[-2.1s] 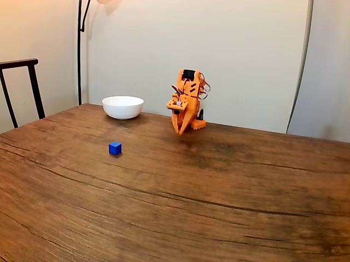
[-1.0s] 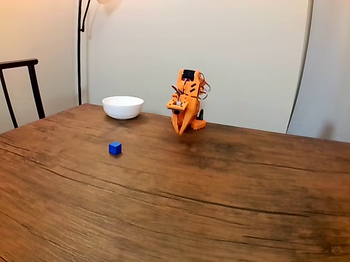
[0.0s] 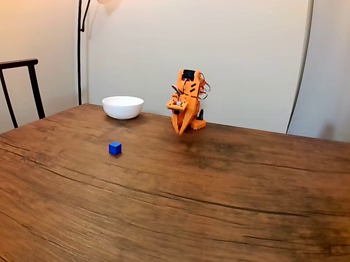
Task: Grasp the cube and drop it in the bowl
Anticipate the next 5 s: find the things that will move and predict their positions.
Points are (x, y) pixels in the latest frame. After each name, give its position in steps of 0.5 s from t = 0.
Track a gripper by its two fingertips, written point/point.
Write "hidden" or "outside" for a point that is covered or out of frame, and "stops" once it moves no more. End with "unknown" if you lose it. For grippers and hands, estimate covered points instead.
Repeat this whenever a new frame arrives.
gripper: (180, 131)/(179, 131) (180, 131)/(179, 131) (180, 131)/(179, 131) (180, 131)/(179, 131) (180, 131)/(179, 131) (177, 131)/(177, 131) (173, 125)/(173, 124) (176, 86)/(176, 86) (169, 86)/(168, 86) (155, 113)/(155, 113) (137, 122)/(137, 122)

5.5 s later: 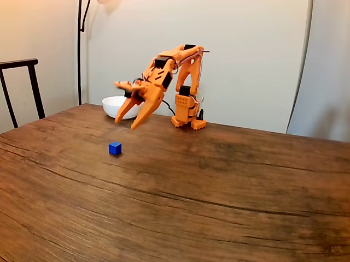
blue cube: (115, 148) (115, 148) (115, 148) (115, 148) (115, 148) (116, 148) (119, 150) (120, 150) (120, 150) (118, 146) (118, 130)
gripper: (129, 124)/(118, 122) (123, 137)/(107, 132) (124, 144)/(108, 138) (120, 148)/(107, 142) (120, 153)/(109, 148) (119, 154)/(109, 148) (119, 154)/(115, 152) (121, 155)/(117, 152) (121, 155)/(117, 152) (121, 154)/(117, 152) (115, 131)/(112, 130)

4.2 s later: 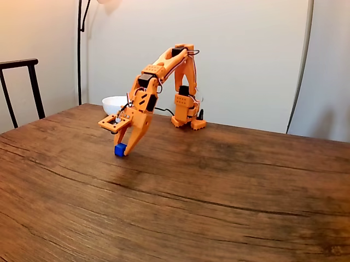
blue cube: (120, 150) (116, 144) (119, 121) (122, 98) (124, 81) (123, 83) (122, 85) (121, 96) (119, 105) hidden hidden
gripper: (121, 155)/(118, 153) (116, 145)/(113, 144) (115, 121)/(112, 120) (117, 93)/(115, 93) (123, 78)/(122, 78) (116, 65)/(119, 67) (116, 80)/(120, 82) (116, 89)/(121, 90) (117, 90)/(124, 92) (116, 80)/(117, 80) (131, 73)/(132, 73)

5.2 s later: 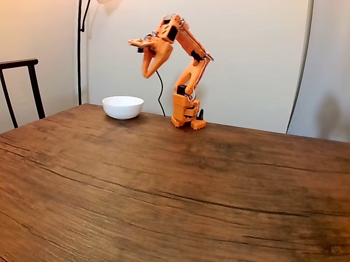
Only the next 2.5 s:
gripper: (140, 73)/(140, 73) (165, 73)/(165, 73) (188, 89)/(187, 89) (185, 101)/(184, 101) (182, 125)/(182, 125) (182, 129)/(182, 129)

